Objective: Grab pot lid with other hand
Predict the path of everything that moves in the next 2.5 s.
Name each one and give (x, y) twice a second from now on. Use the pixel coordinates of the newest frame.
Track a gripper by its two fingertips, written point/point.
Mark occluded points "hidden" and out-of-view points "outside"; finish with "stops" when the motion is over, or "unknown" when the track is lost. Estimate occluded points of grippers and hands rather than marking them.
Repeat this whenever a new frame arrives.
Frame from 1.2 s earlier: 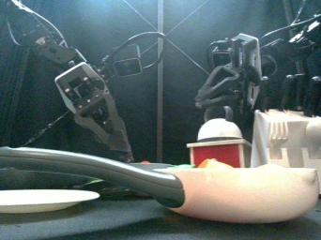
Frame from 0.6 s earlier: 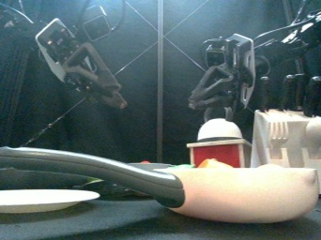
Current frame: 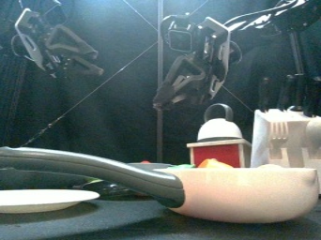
left gripper: (96, 54)/(102, 72) (79, 52)/(86, 70) (76, 55)/(84, 73) (75, 58)/(83, 76) stops
right gripper: (154, 105)/(157, 108) (132, 113)/(136, 117) (118, 137)/(125, 142) (113, 159)/(121, 164) (113, 169)/(121, 173) (114, 172)/(121, 177)

